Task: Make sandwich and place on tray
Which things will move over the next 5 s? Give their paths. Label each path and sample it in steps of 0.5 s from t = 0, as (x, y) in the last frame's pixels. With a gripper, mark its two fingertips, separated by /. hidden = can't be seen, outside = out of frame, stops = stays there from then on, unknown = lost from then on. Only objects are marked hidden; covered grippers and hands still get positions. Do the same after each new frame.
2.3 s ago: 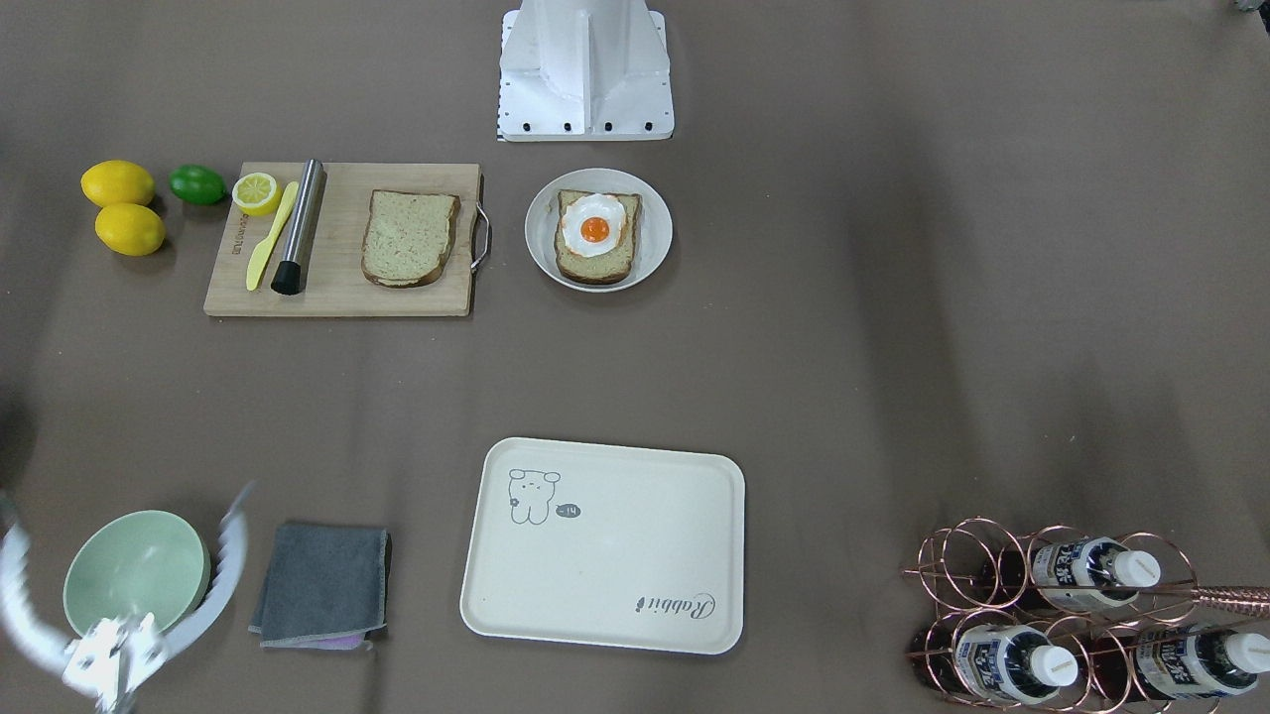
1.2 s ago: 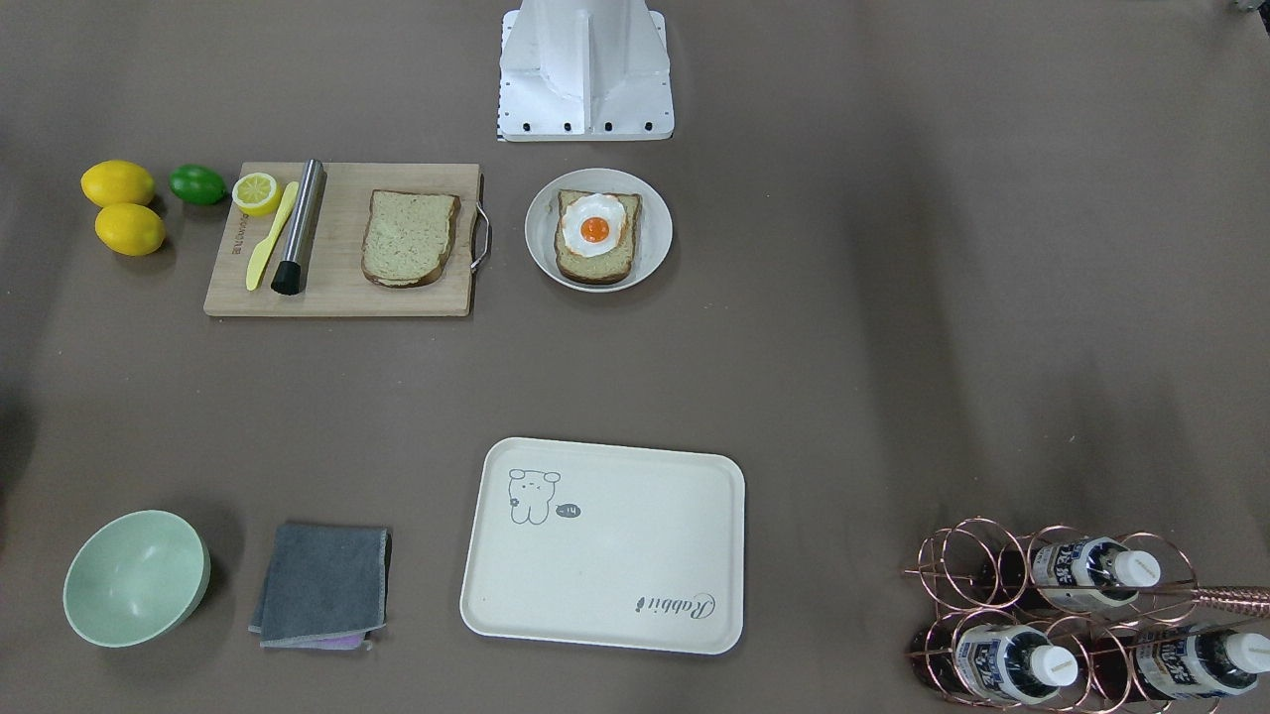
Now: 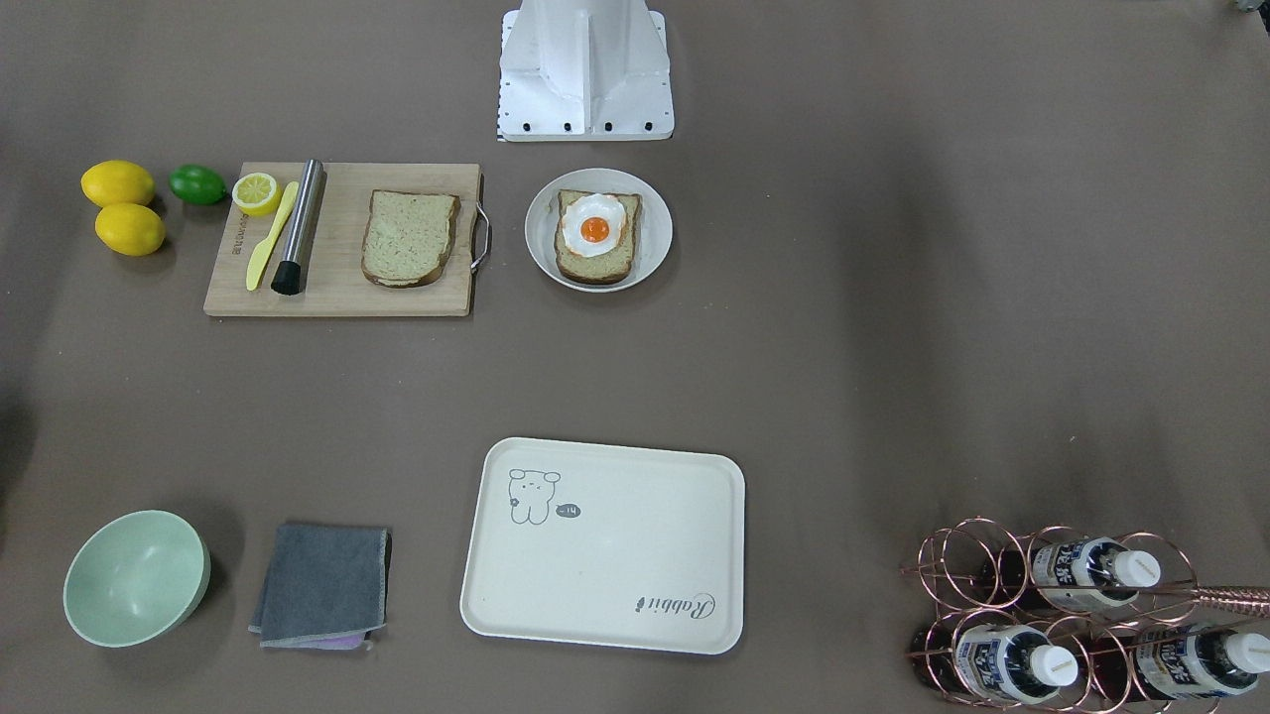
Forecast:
plain bread slice: (409, 236) (409, 236) (409, 236) (409, 236) (409, 236) (409, 236) (409, 236) (409, 236) (409, 236) (424, 235) (442, 234)
robot's left gripper: outside outside outside (1224, 325)/(1143, 284) (1027, 304)/(952, 273) (857, 271)/(786, 244) (814, 264)/(744, 237) (806, 265)/(736, 236) stops
robot's right gripper: outside outside outside outside (22, 299)/outside (238, 300)/(162, 307) (355, 267)/(293, 273) (389, 254)/(335, 258) (387, 256)/(363, 258) (381, 255)/(376, 255) (373, 254)/(368, 254)

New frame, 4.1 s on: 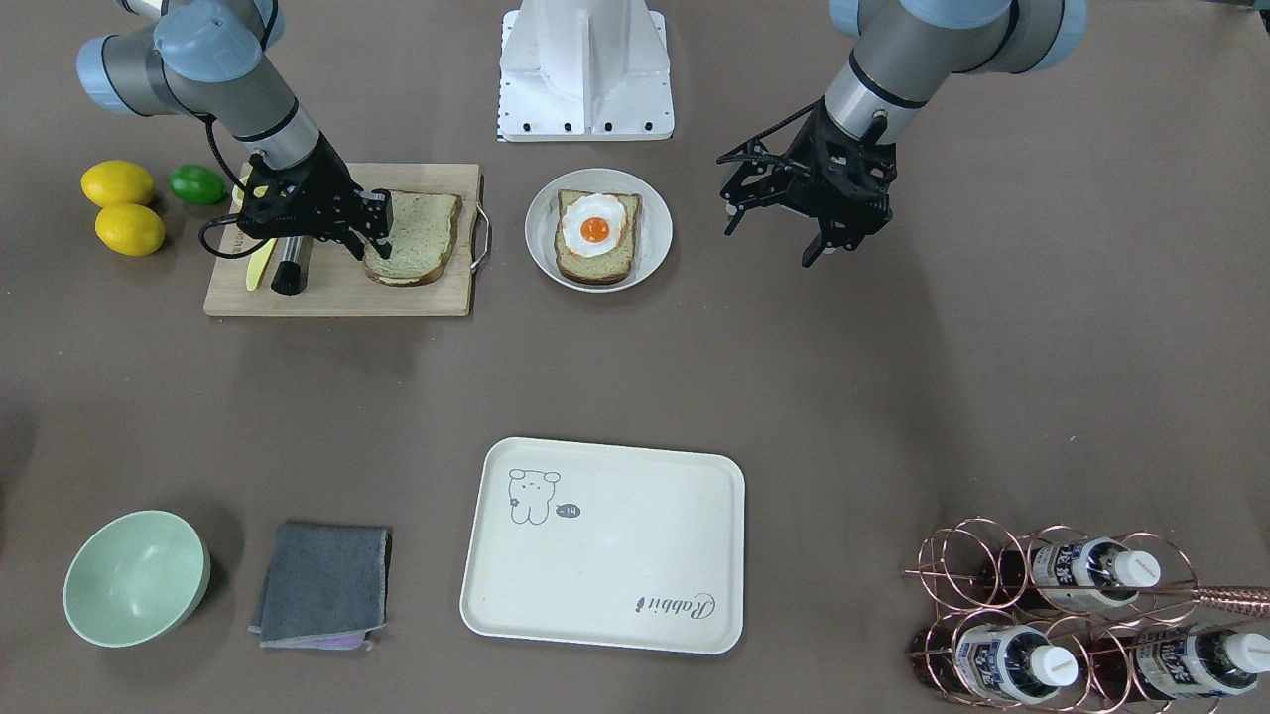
plain bread slice: (409, 236) (427, 235) (444, 233) (462, 232) (527, 225) (593, 217) stops
robot's left gripper: (802, 261)/(731, 232) (802, 261)/(731, 231) (801, 261)/(731, 231) (799, 261)/(728, 230) (792, 261)/(722, 230) (793, 260)/(723, 230) (793, 262)/(723, 232) (793, 262)/(723, 233) (792, 261)/(722, 231) (777, 254)/(708, 224) (736, 238)/(670, 211)
robot's right gripper: (388, 256)/(365, 258) (381, 255)/(376, 255) (373, 253)/(368, 254) (427, 249)/(424, 249) (527, 222)/(524, 222) (568, 224)/(564, 225) (566, 233)/(562, 233) (565, 231)/(558, 233) (578, 229)/(539, 236) (544, 246)/(475, 252) (359, 319)/(277, 322)

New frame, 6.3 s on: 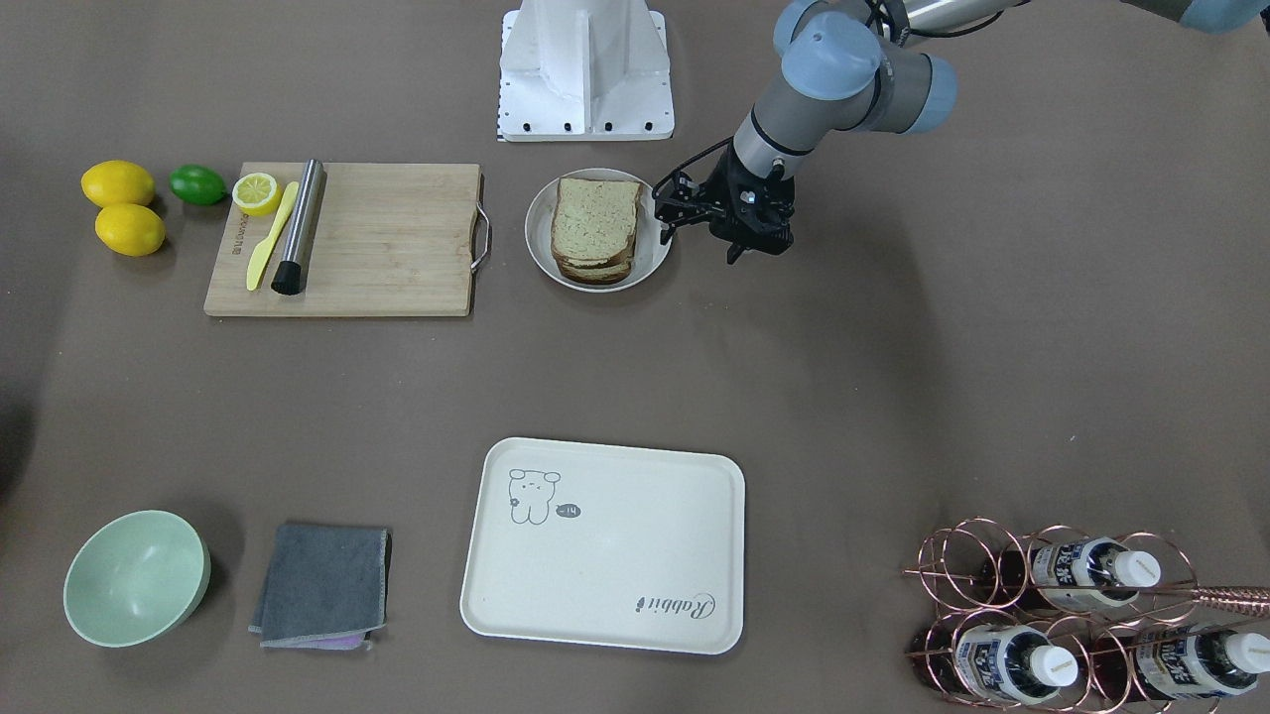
plain bread slice: (595, 220) (595, 220) (595, 220) (595, 220) (597, 243) (600, 276) (602, 310) (610, 380) (620, 470) (624, 538) (611, 539)
round white plate: (597, 230) (597, 230) (597, 230) (597, 230) (600, 252) (604, 285) (608, 318) (616, 386) (627, 472) (632, 537) (621, 537)
bread slice with fried egg: (595, 236) (595, 236) (595, 236) (595, 236) (598, 259) (601, 292) (604, 326) (612, 394) (622, 480) (626, 545) (614, 545)
robot's left gripper: (725, 259)/(665, 240) (707, 252)/(654, 235) (685, 241)/(652, 230) (674, 243)/(652, 235) (661, 239)/(660, 238) (660, 244)/(659, 244) (680, 296)/(679, 296) (716, 414)/(715, 414) (733, 502)/(731, 502) (718, 532)/(716, 532) (706, 531)/(703, 531)

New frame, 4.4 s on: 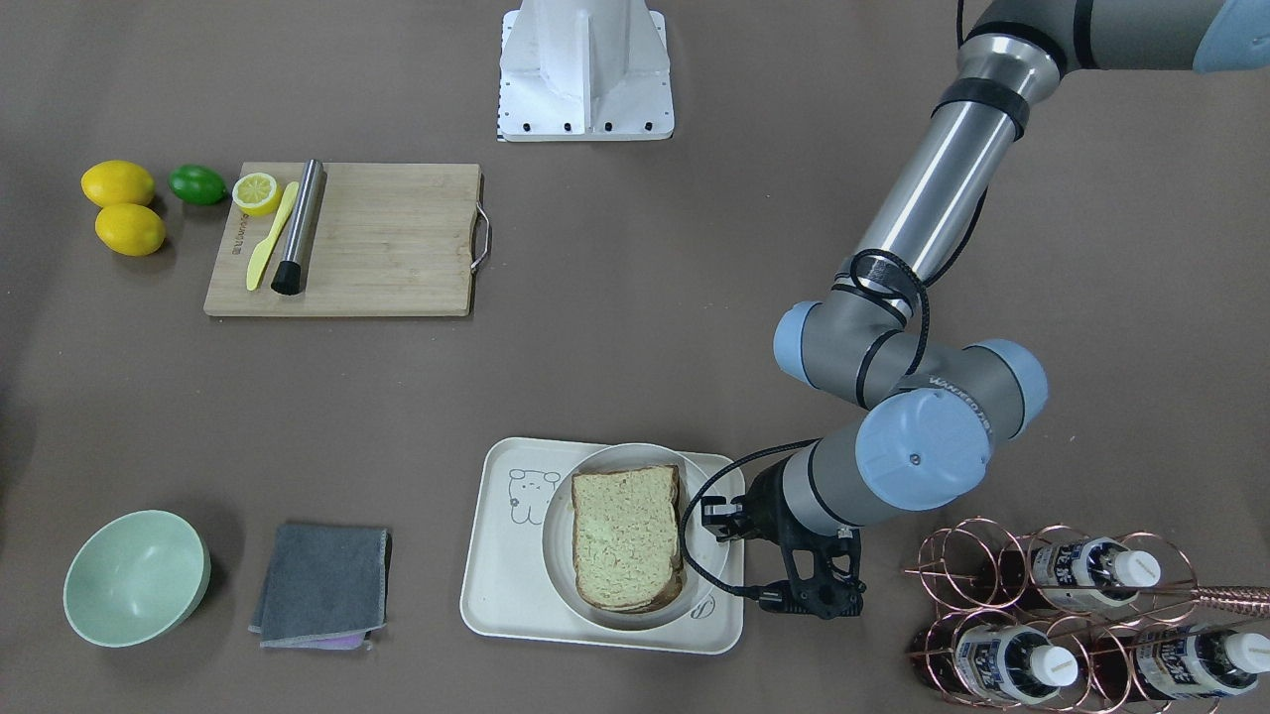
robot's left gripper: (724, 530)/(723, 530) (708, 531)/(706, 531) (715, 534)/(685, 530) (768, 511)/(696, 498) (861, 409)/(790, 394) (1060, 348)/(982, 329) outside/(1262, 282) outside outside stops

